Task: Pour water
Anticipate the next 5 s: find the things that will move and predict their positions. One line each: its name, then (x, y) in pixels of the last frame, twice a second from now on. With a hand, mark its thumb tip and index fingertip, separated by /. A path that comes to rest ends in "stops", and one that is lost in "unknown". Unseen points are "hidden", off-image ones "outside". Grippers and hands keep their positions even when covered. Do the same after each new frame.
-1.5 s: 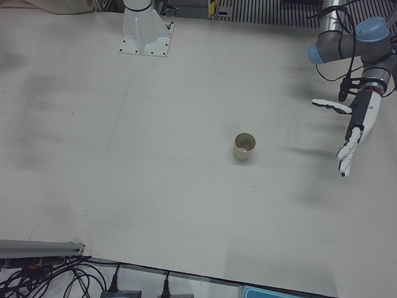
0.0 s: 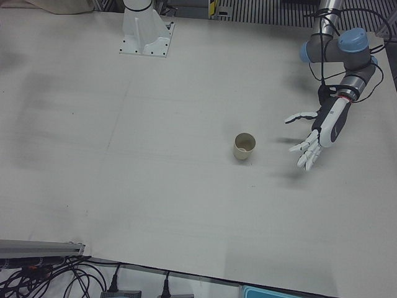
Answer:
white five-fingered robot hand: (285, 122)/(289, 150) (268, 122)/(276, 160) (257, 123)/(265, 165) (253, 125)/(257, 164) (248, 127)/(250, 163) (242, 128)/(241, 163) (235, 129)/(233, 163) (232, 132)/(233, 160) (230, 135)/(234, 156) (228, 136)/(234, 153) (229, 135)/(235, 151)

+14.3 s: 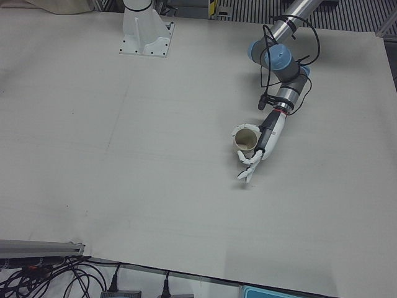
beige cup: (246, 142) (245, 142) (245, 142) (246, 142) (207, 131) (159, 118) (112, 105) (60, 92) (79, 97) (100, 103) (112, 106)
white five-fingered robot hand: (232, 135)/(238, 151) (232, 134)/(238, 151) (232, 134)/(238, 150) (232, 135)/(239, 150) (195, 123)/(199, 140) (150, 109)/(150, 126) (105, 96)/(102, 113) (59, 81)/(47, 100) (76, 86)/(66, 105) (96, 91)/(88, 111) (106, 94)/(99, 114)

